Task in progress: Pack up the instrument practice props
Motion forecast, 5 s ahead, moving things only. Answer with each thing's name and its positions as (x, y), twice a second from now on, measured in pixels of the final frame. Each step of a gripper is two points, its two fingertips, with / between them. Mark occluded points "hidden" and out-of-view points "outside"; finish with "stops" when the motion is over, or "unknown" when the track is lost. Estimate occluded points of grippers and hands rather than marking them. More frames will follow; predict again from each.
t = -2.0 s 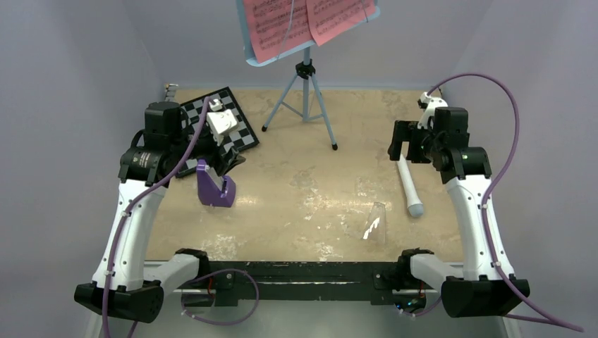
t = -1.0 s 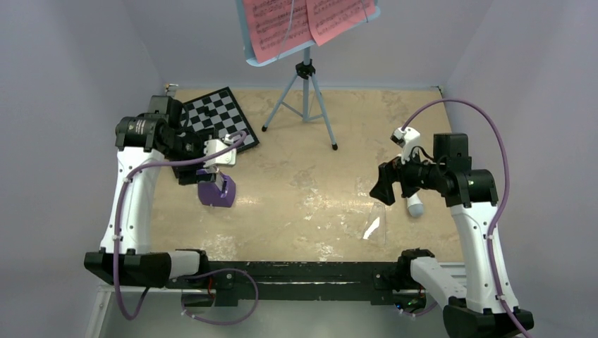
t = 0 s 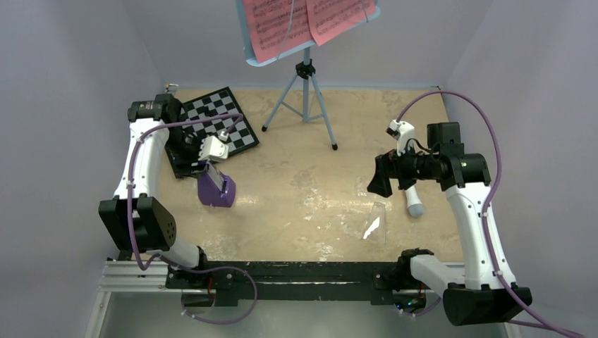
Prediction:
purple metronome: (215, 187) (222, 190) (253, 203) (282, 210) (285, 207) (289, 204) (291, 202) stops
robot's left gripper: (205, 159)/(201, 177) (210, 165)/(207, 179) (252, 180)/(246, 193) (282, 184)/(275, 197) (282, 184)/(277, 198) (289, 179)/(285, 193) stops
robot's right gripper: (369, 188)/(389, 175) (368, 186)/(388, 173) (370, 185)/(387, 169) (354, 207)/(357, 180) (321, 199)/(318, 173) (308, 196)/(307, 175) (306, 192)/(306, 178) (305, 191)/(306, 181) (302, 189)/(303, 181) stops

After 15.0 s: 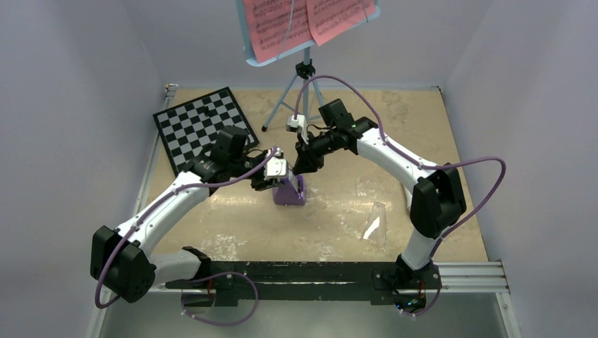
robot's right gripper: (293, 173)/(294, 169) (294, 172)/(294, 168) (295, 173)/(296, 168) (296, 174)/(297, 169) (296, 177)/(296, 172) (296, 180)/(297, 175) (297, 181)/(297, 177) (297, 184)/(297, 180) (309, 174)/(311, 166) (307, 185)/(307, 172) (305, 180)/(306, 168)

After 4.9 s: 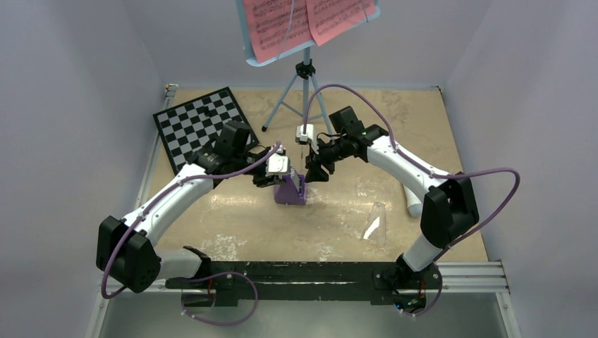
robot's right gripper: (305, 180)/(306, 168) (303, 177)/(304, 168) (307, 177)/(308, 166) (303, 174)/(305, 162) (302, 173)/(304, 163) (300, 172)/(302, 165) (299, 172)/(299, 169) (296, 176)/(296, 172) (296, 177)/(295, 174) (295, 177)/(295, 174) (295, 185)/(295, 179)

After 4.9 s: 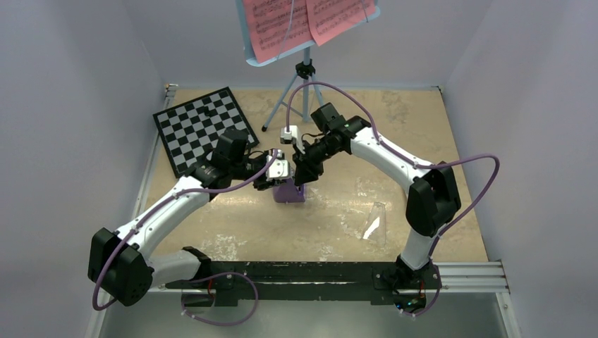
robot's right gripper: (295, 184)/(295, 179) (296, 184)/(296, 177) (297, 182)/(296, 171) (299, 181)/(298, 169) (304, 184)/(303, 171) (302, 179)/(302, 171) (304, 176)/(304, 171) (302, 173)/(302, 167) (300, 173)/(300, 168) stops

